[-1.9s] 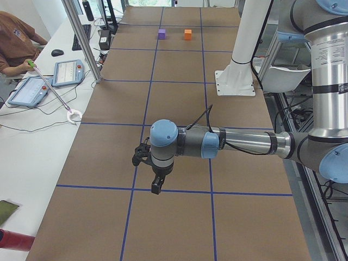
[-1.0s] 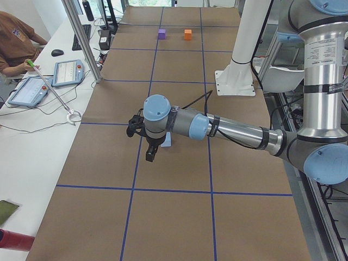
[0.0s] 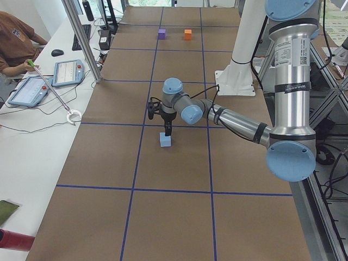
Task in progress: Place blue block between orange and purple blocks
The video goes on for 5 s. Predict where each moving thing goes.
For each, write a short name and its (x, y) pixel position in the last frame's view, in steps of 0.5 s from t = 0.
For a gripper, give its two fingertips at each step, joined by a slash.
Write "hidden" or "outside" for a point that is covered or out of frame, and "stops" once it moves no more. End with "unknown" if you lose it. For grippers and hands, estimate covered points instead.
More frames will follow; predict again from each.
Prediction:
light blue block: (165, 140) (165, 140) (165, 140) (166, 138) (167, 131) (167, 117) (166, 87) (167, 73) (169, 78) stops
robot's left gripper: (166, 136)/(166, 122) (168, 140)/(168, 128) (166, 143)/(166, 131) (166, 146)/(166, 134) (168, 143)/(168, 136) (167, 119)/(167, 112) (167, 83)/(167, 77) (168, 76)/(168, 71) (170, 82)/(170, 77) (170, 82)/(170, 75) (170, 72)/(170, 63)
robot's right gripper: (175, 3)/outside (175, 3)/outside (175, 3)/outside (175, 3)/outside (175, 2)/outside (174, 1)/outside (172, 1)/outside (164, 2)/outside (161, 6)/(162, 4) (162, 11)/(163, 8) (161, 18)/(162, 15)

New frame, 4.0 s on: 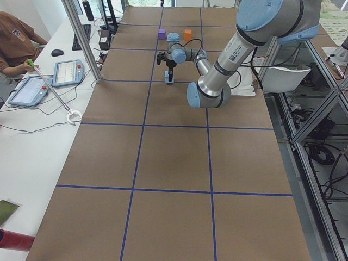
light blue block: (169, 78) (169, 78) (169, 79) (169, 79) hidden hidden hidden hidden (164, 61) (164, 54) (166, 41)
robot's left gripper: (170, 82)/(170, 77) (170, 83)/(170, 76) (170, 72)/(170, 64) (162, 79)/(162, 70) (151, 103)/(154, 92) (142, 121)/(148, 110) (137, 129)/(144, 118) (132, 142)/(141, 130) (126, 177)/(137, 161) (122, 208)/(136, 189) (122, 207)/(134, 188)
robot's right gripper: (161, 6)/(162, 3) (162, 11)/(163, 8) (162, 17)/(163, 14) (165, 36)/(166, 31) (169, 61)/(170, 54) (170, 76)/(171, 68) (172, 82)/(171, 74) (171, 83)/(171, 78) (169, 77)/(169, 73) (162, 46)/(162, 43) (163, 27)/(162, 23)

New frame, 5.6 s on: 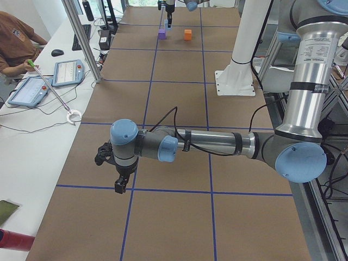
light blue block: (167, 25) (170, 28) (172, 31) (174, 33) stops
robot's left gripper: (123, 191)/(132, 172) (124, 184)/(133, 166) (124, 183)/(133, 166) (124, 184)/(132, 167) (124, 184)/(132, 167) (124, 184)/(133, 167) (124, 183)/(133, 166) (123, 183)/(132, 166) (125, 184)/(133, 167) (137, 189)/(145, 171) (146, 190)/(153, 172)
robot's right gripper: (169, 27)/(168, 23) (171, 29)/(171, 26) (173, 33)/(173, 30) (175, 35)/(175, 32) (176, 36)/(176, 33) (176, 36)/(176, 31) (175, 31)/(174, 26) (171, 15)/(169, 10) (172, 2)/outside (178, 1)/outside (178, 2)/outside

